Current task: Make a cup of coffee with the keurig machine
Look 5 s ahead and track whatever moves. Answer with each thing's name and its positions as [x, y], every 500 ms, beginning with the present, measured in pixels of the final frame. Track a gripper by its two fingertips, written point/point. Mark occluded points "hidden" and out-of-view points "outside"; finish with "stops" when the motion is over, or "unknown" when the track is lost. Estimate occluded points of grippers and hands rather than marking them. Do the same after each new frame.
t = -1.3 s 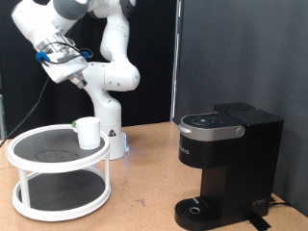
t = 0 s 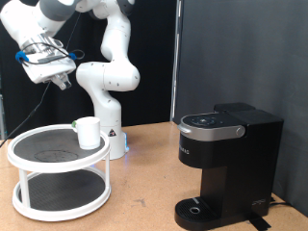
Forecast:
white mug with green-taped handle: [88, 133] [88, 133] [88, 133] [88, 133] [88, 133] [87, 133] [87, 132] [88, 120] [92, 112] [105, 121] [124, 129]
gripper: [67, 88]/[67, 88] [71, 106]/[71, 106] [72, 114]/[69, 115] [77, 121]/[64, 127] [80, 127]/[67, 134] [77, 131]/[71, 134] [75, 133]/[74, 133] [78, 119]/[78, 119] [80, 112]/[80, 112] [93, 121]/[93, 121] [112, 129]/[111, 129]

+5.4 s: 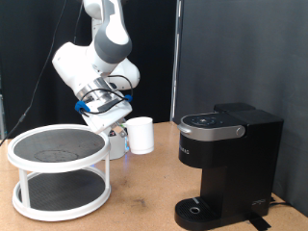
white mug with green-taped handle: [140, 135] [140, 147] [140, 161] [144, 176] [156, 182] [171, 185] [183, 193] [187, 191] [188, 191] [188, 195] [188, 197]
gripper: [126, 135]/[126, 135] [126, 143]/[126, 143] [128, 158]/[128, 158] [129, 174]/[129, 174] [142, 180]/[142, 180] [157, 182]/[157, 182] [171, 189]/[171, 189] [175, 188]/[175, 188] [175, 188]/[175, 188] [175, 191]/[175, 191] [176, 189]/[174, 193]

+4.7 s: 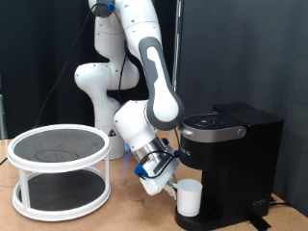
gripper: [175, 191]/[175, 191] [177, 188]/[172, 195] [166, 184]/[162, 197] [159, 177]/[155, 191] [161, 174]/[156, 187] [166, 174]/[162, 186] [171, 172]/[169, 184] [175, 172]/[171, 184] [176, 174]/[172, 186] [169, 174]/[166, 187] [168, 169]/[164, 183]

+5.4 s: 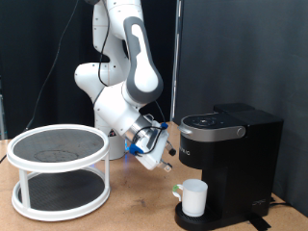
gripper: [174, 156]/[170, 168] [176, 135]/[175, 147] [179, 125]/[178, 135] [183, 100]/[183, 107] [186, 73]/[185, 77] [188, 69]/[189, 70] [187, 71]/[194, 70] [184, 75]/[194, 73] [191, 69]/[205, 66] [197, 75]/[211, 72] [198, 88]/[212, 88]

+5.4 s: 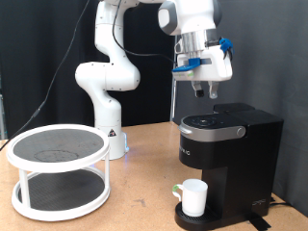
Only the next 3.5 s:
gripper: [201, 97]/[211, 98] [206, 104]/[207, 104] [205, 113]/[205, 113] [205, 117]/[205, 117] [204, 120]/[204, 120] [204, 120]/[204, 120] stops

